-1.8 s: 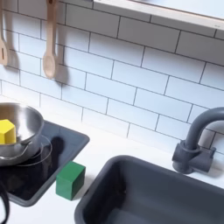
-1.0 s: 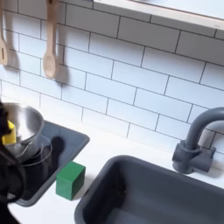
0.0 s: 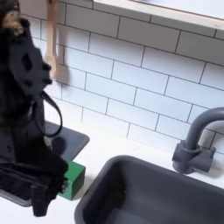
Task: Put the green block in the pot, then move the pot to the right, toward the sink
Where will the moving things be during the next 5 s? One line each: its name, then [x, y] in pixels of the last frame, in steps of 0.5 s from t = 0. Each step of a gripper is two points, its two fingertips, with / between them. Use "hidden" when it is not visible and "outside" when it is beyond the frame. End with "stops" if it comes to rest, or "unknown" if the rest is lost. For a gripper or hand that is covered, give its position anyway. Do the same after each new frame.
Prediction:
gripper: [1, 188]/[43, 202] [17, 170]/[56, 183] [27, 156]/[64, 167] [42, 149]/[75, 159] [56, 148]/[87, 158] [58, 149]/[88, 159] [59, 159]/[88, 168] [61, 169]/[90, 178] [60, 176]/[89, 186] [65, 179]/[83, 186] [67, 179]/[81, 184]

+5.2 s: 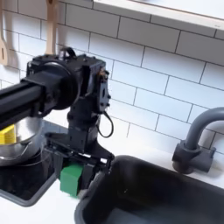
green block: [72, 178] [67, 155] [56, 131] [40, 113] [31, 104] [19, 109] [13, 142] stops
yellow block: [4, 135] [4, 135] [4, 135] [4, 135] [4, 135] [3, 134] [0, 131] stops
gripper: [67, 175]/[81, 181] [70, 149]/[85, 154] [58, 127]/[74, 131] [36, 106]/[52, 111] [27, 97]/[42, 101] [13, 95]/[28, 99] [3, 101]/[30, 109] outside/[23, 98] outside/[14, 103] outside/[1, 100] outside

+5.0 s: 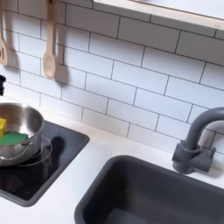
green block: [13, 142] [13, 142] [13, 142] [13, 151] [15, 160] [30, 167] [43, 172] [44, 168] [50, 164] [53, 163] [55, 161]
steel pot: [6, 134] [6, 134] [6, 134] [10, 142] [15, 149] [30, 156] [44, 161] [44, 155] [44, 147] [49, 144] [51, 142]
yellow block: [0, 131] [0, 131] [0, 131] [5, 136] [9, 143] [26, 149] [40, 153] [42, 147] [55, 144] [59, 144] [62, 143]
gripper: outside outside outside outside outside outside [4, 140]/[5, 140] [7, 129]/[8, 129] [17, 114]/[17, 114] [29, 109]/[29, 109] [36, 104]/[36, 104]

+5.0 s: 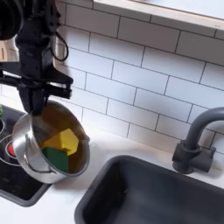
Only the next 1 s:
green block: [55, 161] [22, 153] [0, 148]
steel pot: [51, 142] [19, 139] [0, 138]
yellow block: [62, 143] [31, 142] [4, 130]
gripper: [36, 104]/[36, 104] [39, 88]/[39, 88] [45, 83]/[45, 83]

